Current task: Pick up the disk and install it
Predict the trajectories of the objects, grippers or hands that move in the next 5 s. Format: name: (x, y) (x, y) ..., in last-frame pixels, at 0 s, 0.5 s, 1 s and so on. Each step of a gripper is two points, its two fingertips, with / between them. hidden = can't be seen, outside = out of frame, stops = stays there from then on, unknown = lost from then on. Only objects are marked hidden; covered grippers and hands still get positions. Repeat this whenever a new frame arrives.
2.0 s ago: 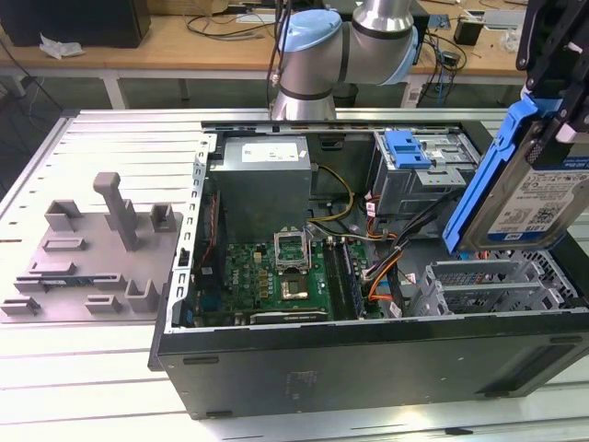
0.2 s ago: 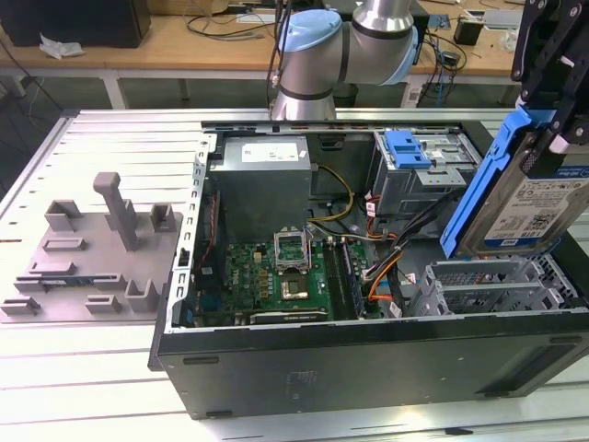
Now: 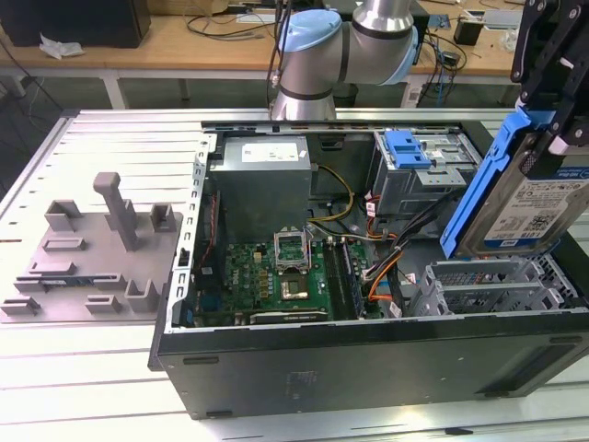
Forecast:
hard disk in blue caddy: (528, 191) (526, 199) (525, 201) (524, 203) (523, 206) (522, 208) (521, 210) (520, 212) (519, 214) (517, 217) (516, 219)
gripper: (517, 154)/(534, 176) (515, 161)/(532, 183) (513, 166)/(530, 189) (512, 169)/(529, 191) (511, 171)/(527, 194) (510, 174)/(526, 196) (509, 176)/(525, 199) (508, 179)/(523, 201) (507, 181)/(523, 203) (506, 183)/(521, 206) (504, 186)/(519, 208)

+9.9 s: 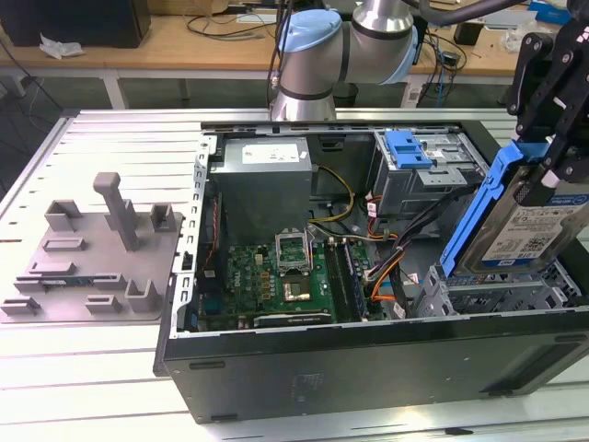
hard disk in blue caddy: (524, 215) (524, 215) (524, 215) (522, 217) (521, 220) (519, 222) (516, 225) (513, 230) (509, 235) (505, 241) (501, 246)
gripper: (512, 181)/(528, 204) (513, 181)/(528, 204) (512, 182)/(527, 205) (511, 183)/(526, 206) (509, 187)/(524, 209) (507, 190)/(522, 212) (505, 194)/(519, 216) (502, 199)/(516, 222) (499, 205)/(512, 227) (495, 211)/(508, 234) (490, 218)/(503, 241)

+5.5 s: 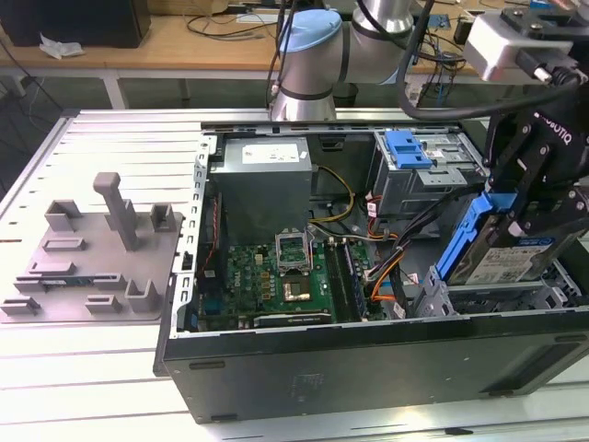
hard disk in blue caddy: (497, 251) (489, 263) (482, 274) (474, 286) (469, 293) stops
gripper: (487, 224)/(499, 246) (484, 229)/(496, 251) (480, 226)/(497, 259) (480, 226)/(497, 259) (480, 226)/(497, 259) (480, 226)/(497, 259) (476, 220)/(493, 252) (467, 210)/(484, 238) (462, 203)/(480, 227) (464, 204)/(483, 226) (468, 209)/(481, 221)

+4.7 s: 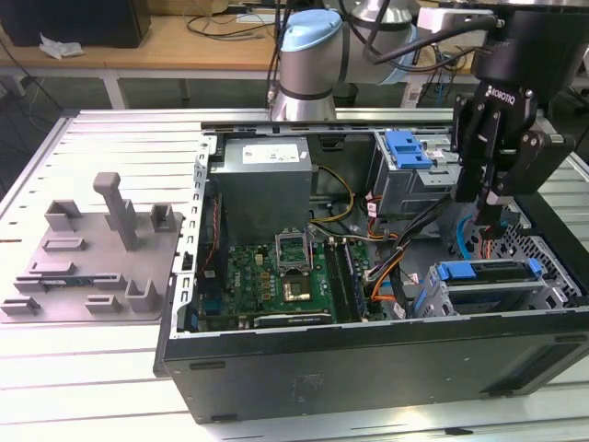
gripper: (465, 204)/(484, 226) (470, 209)/(480, 219) (482, 205)/(484, 207) (500, 205)/(500, 206) (505, 206)/(506, 206) (521, 205)/(522, 206) (517, 202)/(531, 210) (515, 199)/(532, 209) (512, 195)/(528, 205) (511, 189)/(527, 198) (515, 187)/(531, 196)

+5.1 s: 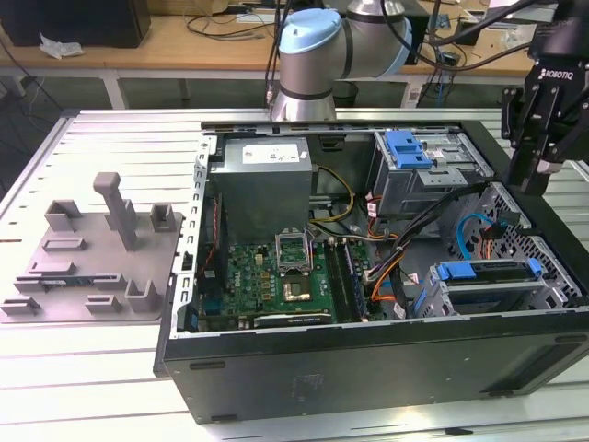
gripper: (515, 187)/(531, 196) (519, 186)/(535, 195) (520, 186)/(536, 194) (520, 186)/(535, 194) (514, 187)/(527, 195) (512, 189)/(523, 197) (514, 191)/(526, 199) (514, 194)/(526, 201) (511, 201)/(522, 208) (508, 207)/(519, 214) (506, 211)/(517, 218)

